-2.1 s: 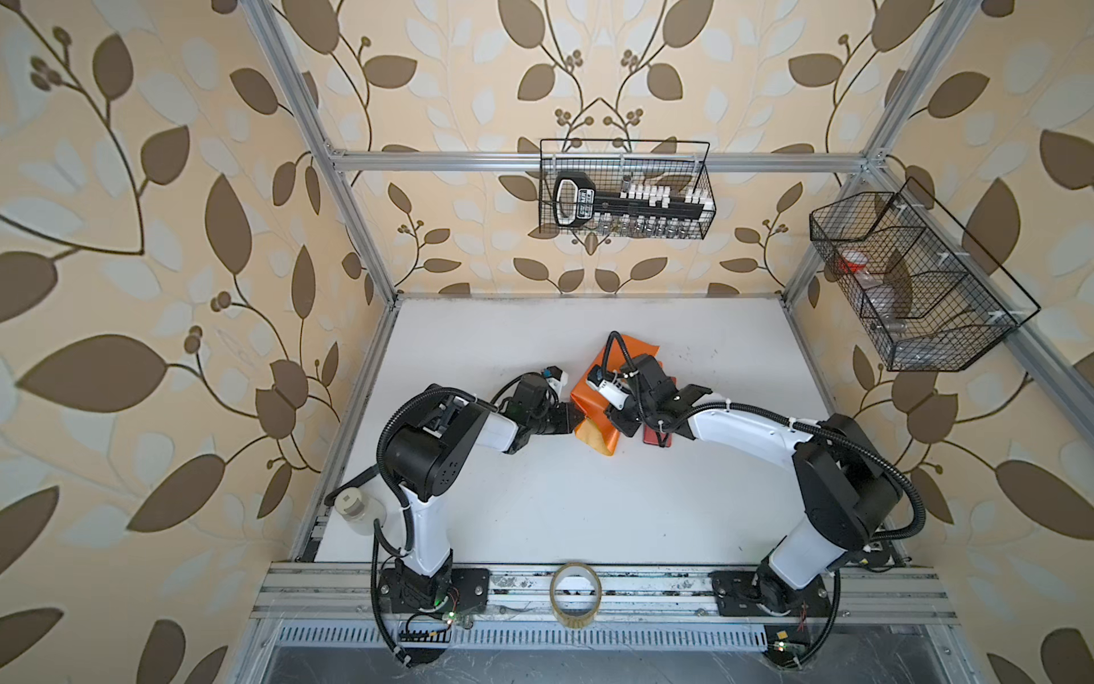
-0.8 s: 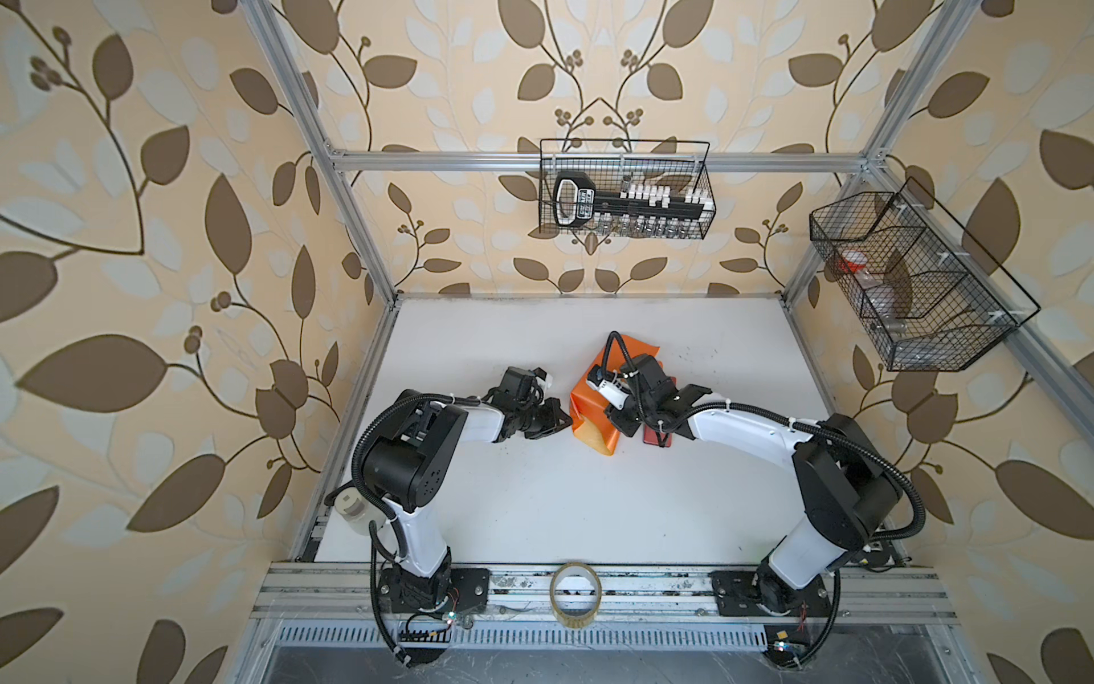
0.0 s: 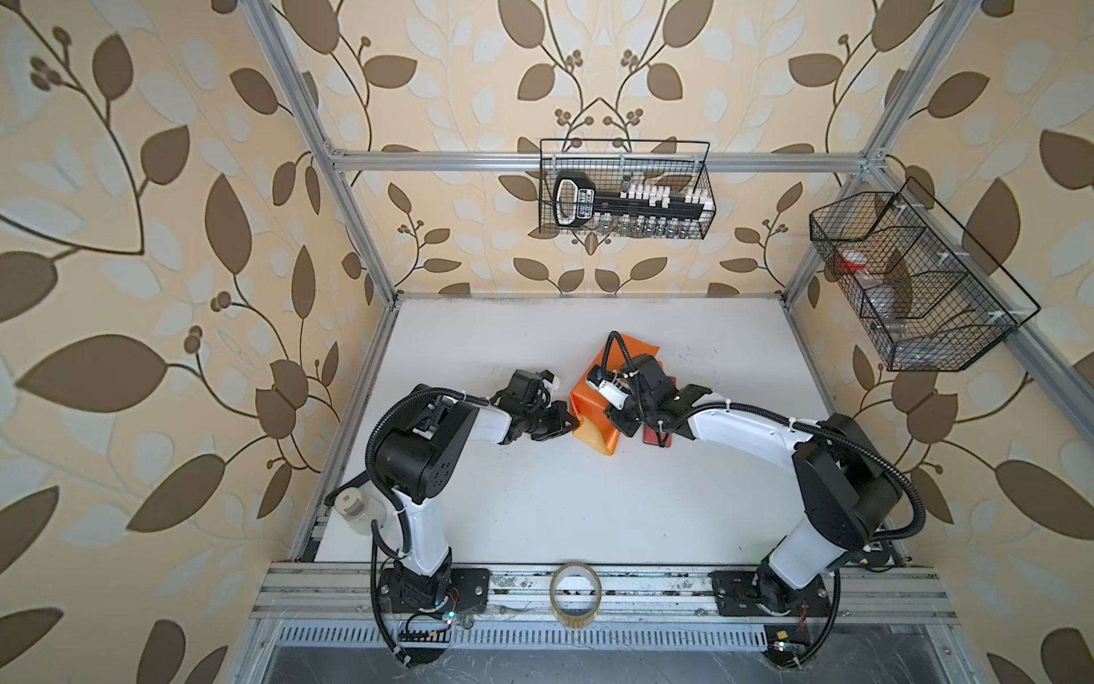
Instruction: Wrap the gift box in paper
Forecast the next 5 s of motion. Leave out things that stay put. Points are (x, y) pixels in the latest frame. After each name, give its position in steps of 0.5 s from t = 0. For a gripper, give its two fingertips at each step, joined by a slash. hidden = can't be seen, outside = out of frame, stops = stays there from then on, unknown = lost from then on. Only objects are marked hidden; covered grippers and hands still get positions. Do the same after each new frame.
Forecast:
gift box in orange paper: (612, 392) (612, 392) (612, 392) (605, 393) (570, 405) (561, 410) (561, 410) (554, 405) (553, 405) (551, 404) (545, 394)
left gripper: (579, 424)/(578, 419) (583, 439)/(579, 434) (573, 411)/(571, 404) (537, 384)/(535, 377) (538, 390)/(536, 383) (536, 423)/(534, 405) (530, 443)/(531, 419) (526, 450)/(530, 419) (515, 450)/(523, 418) (514, 445)/(522, 414) (524, 434)/(529, 403)
right gripper: (605, 414)/(609, 407) (605, 414)/(609, 407) (620, 384)/(623, 378) (634, 360)/(636, 355) (584, 369)/(587, 363) (600, 397)/(604, 392) (592, 431)/(594, 424) (579, 403)/(582, 398) stops

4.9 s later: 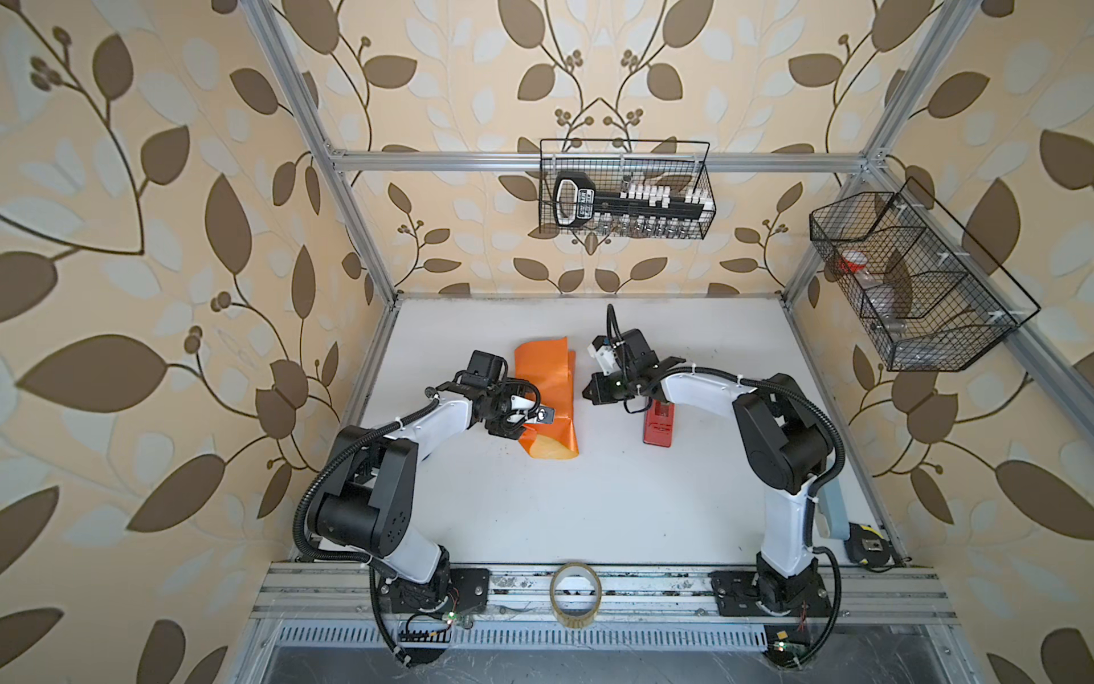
right gripper: (581, 395)/(585, 390) (583, 433)/(586, 426) (568, 427)/(571, 422) (565, 424)/(568, 417) (576, 425)/(579, 420) (566, 415)/(570, 410) (568, 418)/(572, 411) (569, 422)/(573, 415) (571, 425)/(573, 414) stops

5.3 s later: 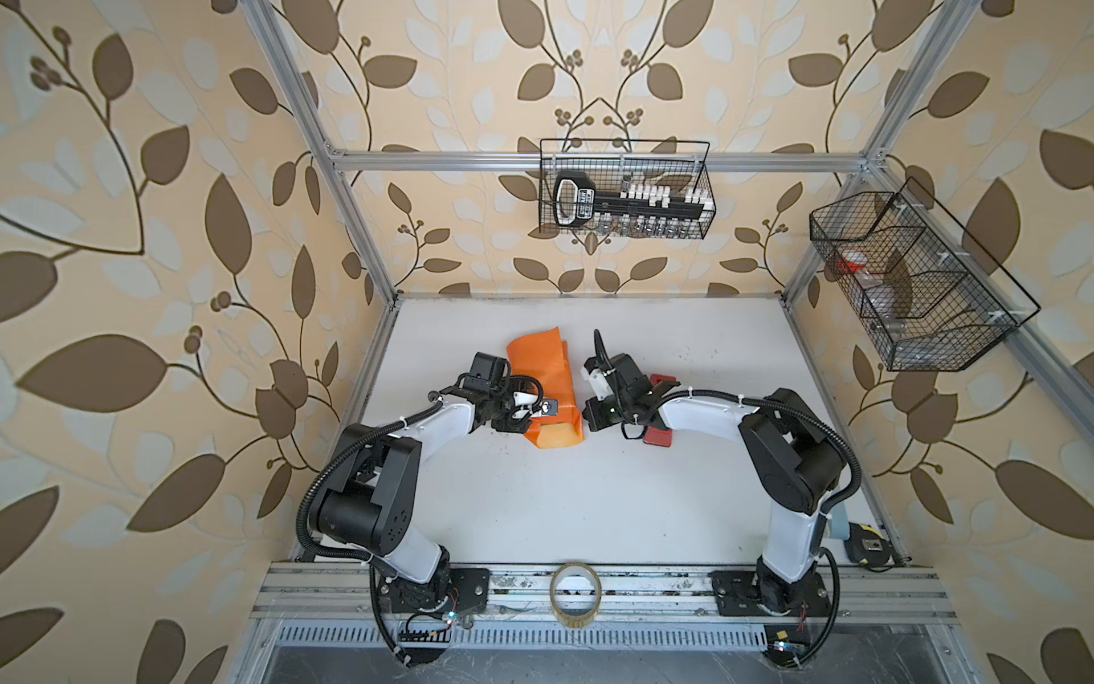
right gripper: (581, 417)/(585, 409) (576, 421)/(579, 412) (570, 424)/(573, 417) (564, 427)/(568, 421) (559, 428)/(562, 422) (552, 430)/(556, 423) (547, 432)/(551, 426) (549, 437)/(552, 430) (549, 439)/(552, 433) (565, 429)/(572, 420) (589, 429)/(591, 410)

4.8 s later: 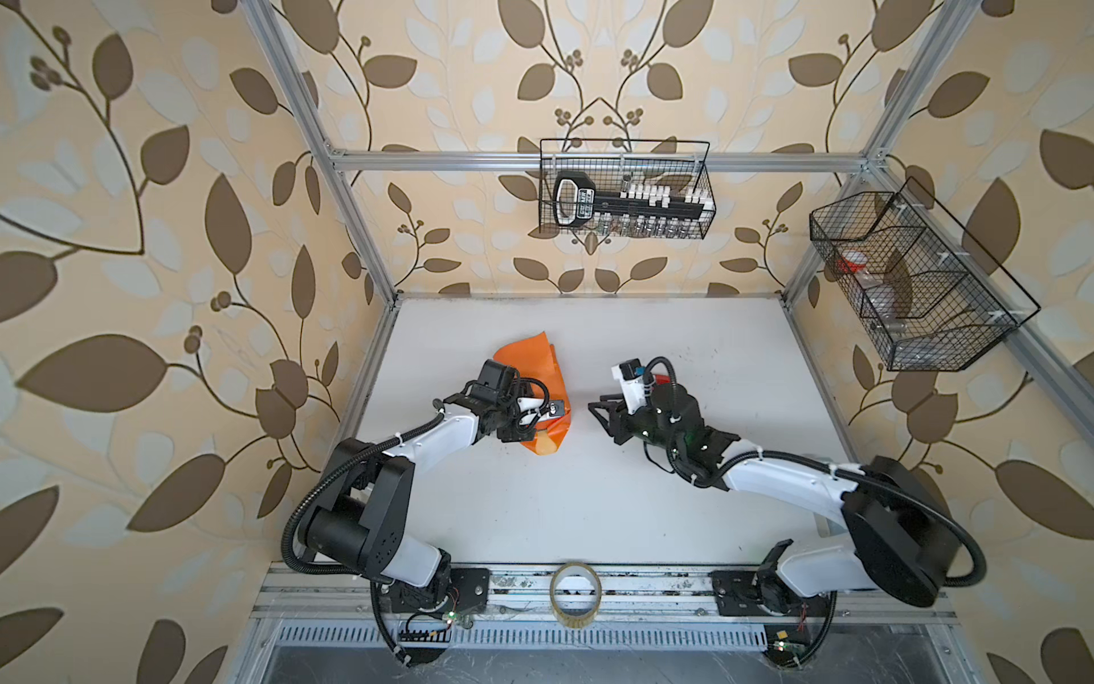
left gripper: (535, 436)/(537, 404) (525, 422)/(523, 388) (511, 440)/(508, 405) (510, 441)/(508, 407) (509, 440)/(508, 406) (511, 438)/(508, 404) (518, 451)/(511, 412) (520, 460)/(511, 414) (529, 453)/(518, 411) (535, 452)/(524, 412) (537, 457)/(528, 416)
right gripper: (588, 407)/(598, 397) (591, 462)/(581, 429) (570, 472)/(560, 440) (564, 463)/(555, 431) (561, 459)/(551, 428) (561, 457)/(552, 426) (566, 457)/(557, 419) (574, 457)/(564, 417) stops

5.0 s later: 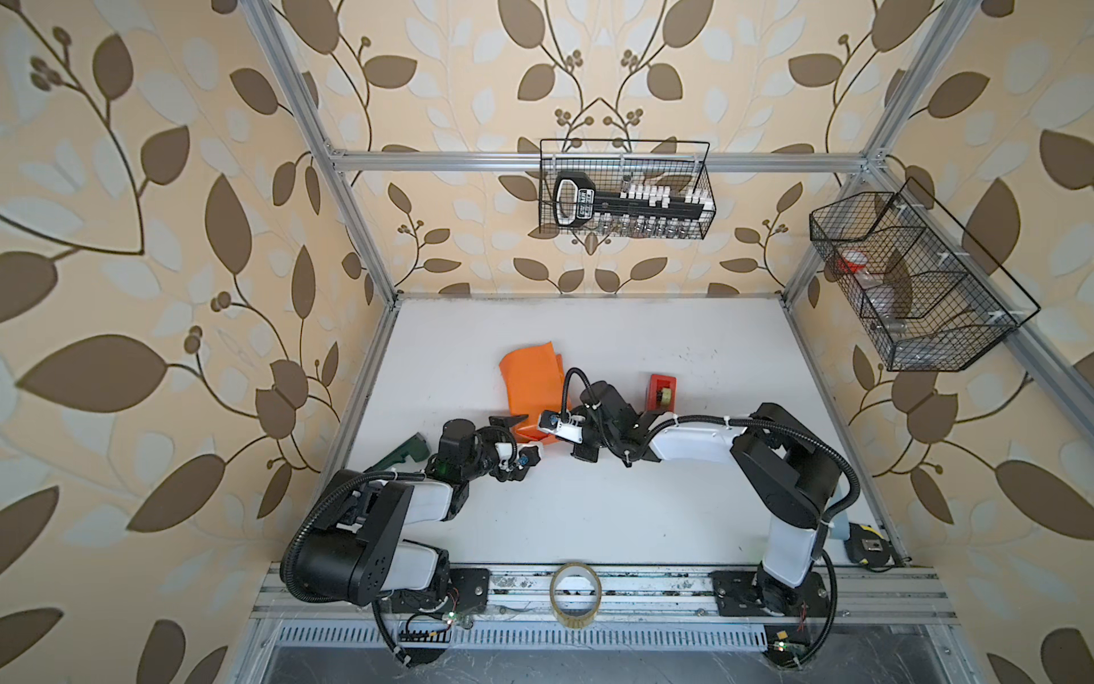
right gripper: (571, 453)/(568, 414) (570, 453)/(568, 414) (569, 450)/(570, 411) (604, 420)/(618, 398) (695, 387)/(700, 379) (675, 415)/(682, 405) (666, 417)/(669, 407) (660, 415)/(661, 407) (657, 414)/(658, 410) (659, 404)/(661, 401) (665, 389)/(667, 386)

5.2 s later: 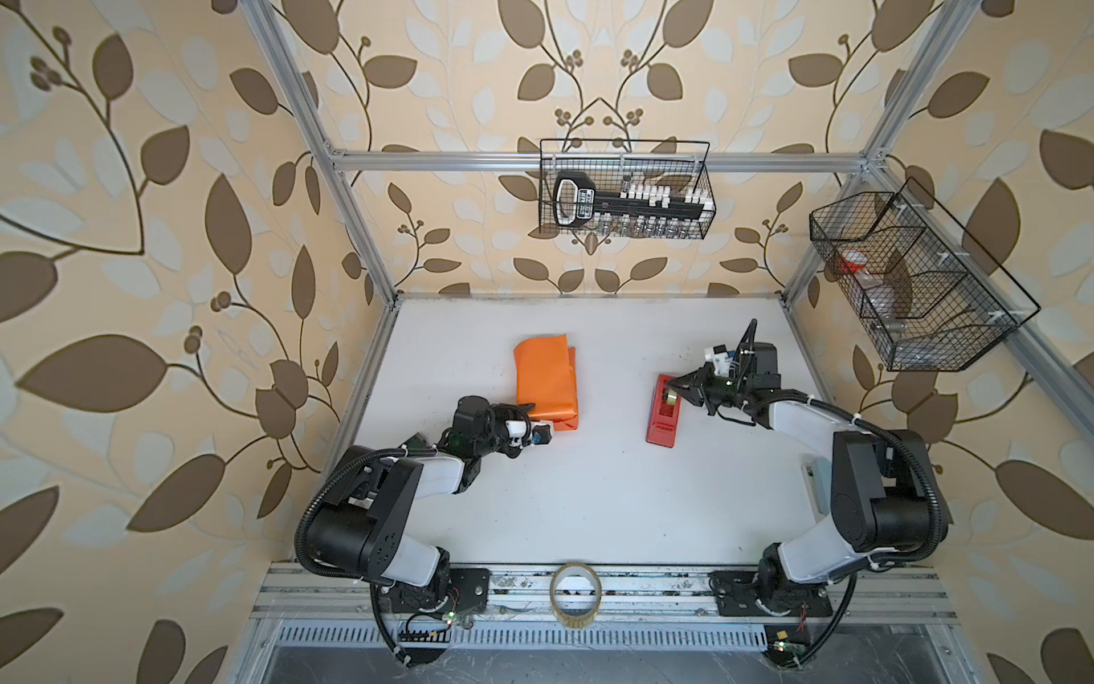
right gripper: (668, 383)/(670, 380) (667, 376)/(669, 373) (665, 369)/(667, 366) (667, 373)/(669, 369) (668, 378)/(670, 374) (667, 381)/(669, 378) (667, 385)/(668, 381) (664, 416)/(665, 412) (660, 447)/(662, 444) (664, 428)/(666, 424) (668, 390)/(670, 386)

